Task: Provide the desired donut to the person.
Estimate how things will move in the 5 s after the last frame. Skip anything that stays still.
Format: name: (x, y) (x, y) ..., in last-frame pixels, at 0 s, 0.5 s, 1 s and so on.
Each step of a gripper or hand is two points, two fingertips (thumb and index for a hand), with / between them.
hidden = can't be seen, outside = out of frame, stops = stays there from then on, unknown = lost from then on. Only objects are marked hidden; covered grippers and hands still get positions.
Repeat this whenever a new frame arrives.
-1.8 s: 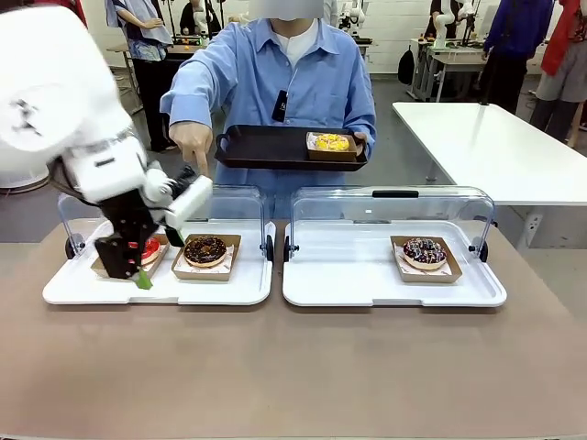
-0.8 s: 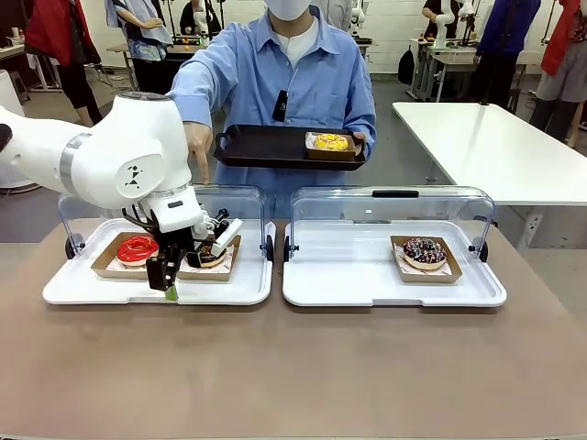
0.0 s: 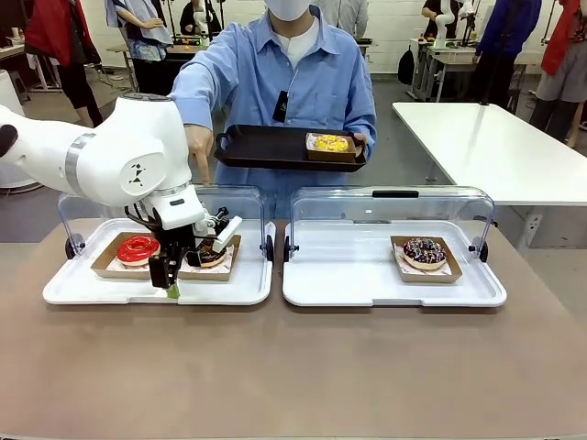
chocolate donut in paper box: (206, 257) (206, 257) (206, 257) (206, 257) (206, 257) (204, 257) (205, 259) (189, 257) (160, 239) (168, 214) (172, 193)
hand on the left: (207, 158)/(207, 186) (207, 157)/(208, 185) (207, 157)/(209, 185) (207, 156)/(208, 185) (206, 155)/(207, 184) (205, 153)/(207, 183) (204, 153)/(206, 182) (203, 143)/(207, 171) (203, 125)/(201, 136) (219, 129)/(213, 142) (231, 132)/(221, 146)
robot's left gripper: (175, 296)/(195, 268) (175, 288)/(189, 262) (174, 287)/(188, 262) (171, 290)/(185, 265) (180, 286)/(181, 284) (180, 284)/(181, 283) (180, 282)/(180, 281) (159, 273)/(159, 272) (117, 257)/(118, 257) (117, 217)/(117, 217) (132, 212)/(132, 211)

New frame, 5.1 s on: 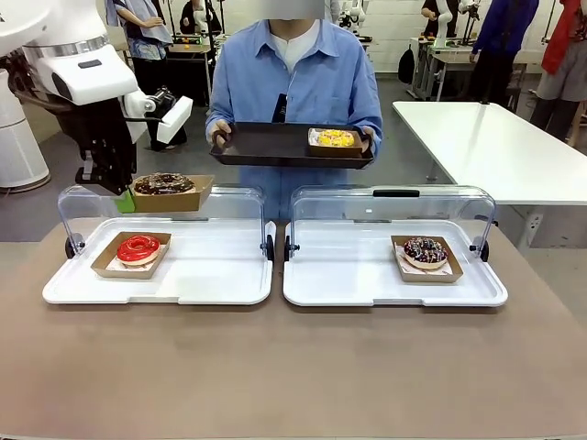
chocolate donut in paper box: (171, 192) (171, 192) (171, 192) (175, 165) (220, 128) (247, 126) (252, 141) (251, 153) (248, 155) stops
black serving tray: (292, 145) (283, 156) (280, 165) (278, 165) (276, 162) (276, 161) stops
yellow donut in paper box: (335, 142) (333, 154) (331, 165) (330, 164) (330, 159) (330, 158) (331, 157) (331, 156) stops
hand on the left: (230, 131)/(220, 145) (216, 138)/(203, 157) (208, 144)/(196, 165) (204, 142)/(192, 164) (201, 144)/(191, 162) (205, 140)/(192, 160) (206, 139)/(194, 159) (206, 139)/(194, 159) (204, 139)/(193, 159) stops
hand on the right: (362, 128)/(363, 150) (365, 136)/(366, 161) (364, 143)/(366, 170) (362, 142)/(365, 168) (362, 139)/(366, 166) (363, 138)/(366, 164) (364, 137)/(367, 164) (365, 137)/(368, 163) (363, 136)/(366, 162) (359, 136)/(362, 162) (358, 134)/(362, 159)
robot's left gripper: (130, 211)/(130, 210) (128, 210)/(129, 209) (128, 210)/(129, 209) (133, 195)/(133, 194) (187, 136)/(187, 136) (223, 135)/(223, 135) (227, 155)/(227, 154) (221, 163)/(226, 154) (218, 165)/(228, 150) (215, 167)/(228, 147) (203, 162)/(220, 145)

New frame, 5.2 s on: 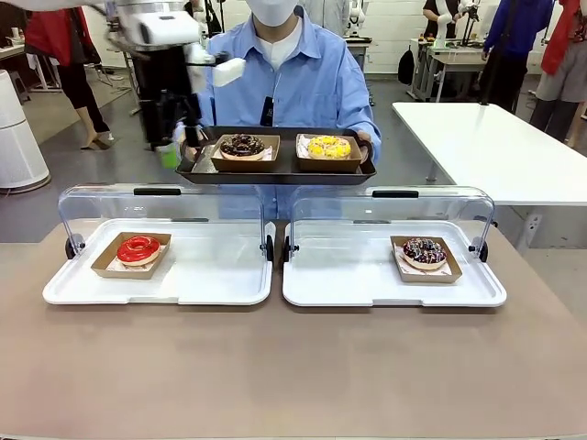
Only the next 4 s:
chocolate donut in paper box: (245, 153) (272, 141) (323, 130) (391, 127) (438, 128) (470, 138) (501, 148) (510, 160) (511, 162)
black serving tray: (276, 156) (300, 145) (342, 134) (397, 126) (431, 126) (460, 136) (490, 145) (498, 159) (499, 159)
yellow donut in paper box: (328, 152) (346, 141) (381, 126) (421, 116) (438, 115) (456, 124) (475, 133) (485, 145) (484, 147)
hand on the left: (201, 139)/(192, 159) (226, 132)/(219, 149) (272, 126)/(273, 141) (343, 128)/(356, 142) (410, 136)/(421, 145) (458, 149)/(462, 157) (506, 162)/(503, 170) (517, 175)/(514, 183) (518, 178)/(514, 186)
hand on the right: (359, 133)/(362, 159) (369, 125)/(375, 144) (388, 112)/(394, 126) (394, 105)/(408, 111) (413, 99)/(427, 100) (429, 109)/(443, 112) (446, 119)/(459, 125) (456, 129)/(468, 135) (456, 130)/(468, 137)
robot's left gripper: (173, 167)/(195, 149) (88, 212)/(121, 188) (83, 217)/(116, 193) (85, 215)/(118, 192) (44, 183)/(81, 167) outside/(8, 173) outside/(21, 180) outside/(11, 178) outside/(11, 177)

